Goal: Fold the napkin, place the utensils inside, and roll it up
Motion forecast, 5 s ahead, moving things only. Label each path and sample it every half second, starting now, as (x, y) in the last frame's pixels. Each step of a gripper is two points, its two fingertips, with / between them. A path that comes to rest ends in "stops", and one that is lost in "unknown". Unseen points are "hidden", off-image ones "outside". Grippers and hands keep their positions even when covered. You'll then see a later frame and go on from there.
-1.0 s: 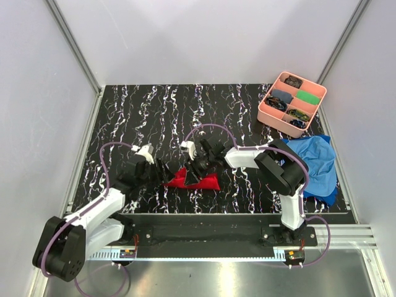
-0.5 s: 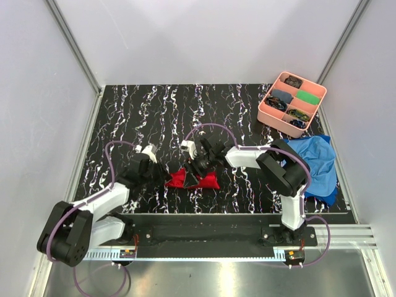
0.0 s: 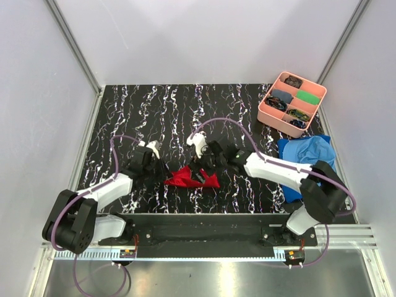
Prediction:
robot's left gripper: (170, 176)/(172, 176) (171, 177)/(173, 177) (171, 178)/(173, 177) (169, 178)/(175, 177) (161, 172)/(175, 170) (162, 177)/(176, 175) (168, 175)/(177, 174) (175, 174)/(176, 174) (176, 173)/(177, 173) stops
robot's right gripper: (192, 178)/(200, 166) (190, 190)/(197, 174) (189, 188)/(194, 171) (187, 185)/(191, 173) (190, 185)/(193, 180) (189, 184)/(192, 181) (189, 184)/(192, 183) (189, 183)/(193, 183) (193, 171)/(203, 165) (191, 183)/(199, 167) (191, 184)/(197, 168)

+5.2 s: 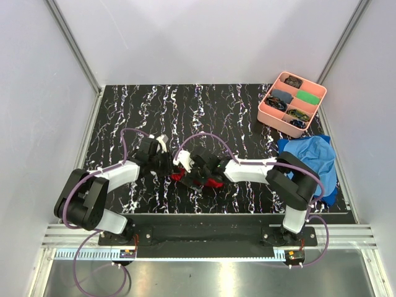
rolled red napkin: (197, 178) (199, 179) (199, 179) (198, 181) (199, 176) (199, 175) (199, 175) (199, 175) (205, 169) (217, 153) (222, 143)
robot's left gripper: (178, 172)/(180, 172) (170, 173)/(182, 171) (170, 172)/(181, 171) (174, 171)/(178, 171) (177, 169)/(178, 169) (179, 167)/(180, 167) (179, 168)/(181, 167) (177, 168)/(183, 167) (165, 160)/(181, 156) (152, 157)/(169, 151) (141, 155)/(159, 150)
robot's right gripper: (191, 186)/(197, 171) (194, 180)/(198, 174) (190, 181)/(194, 179) (189, 182)/(193, 181) (194, 172)/(204, 165) (195, 178)/(204, 163) (194, 179)/(202, 163) (195, 182)/(202, 167) (198, 176)/(205, 168) (212, 156)/(222, 154) (213, 142)/(230, 142)

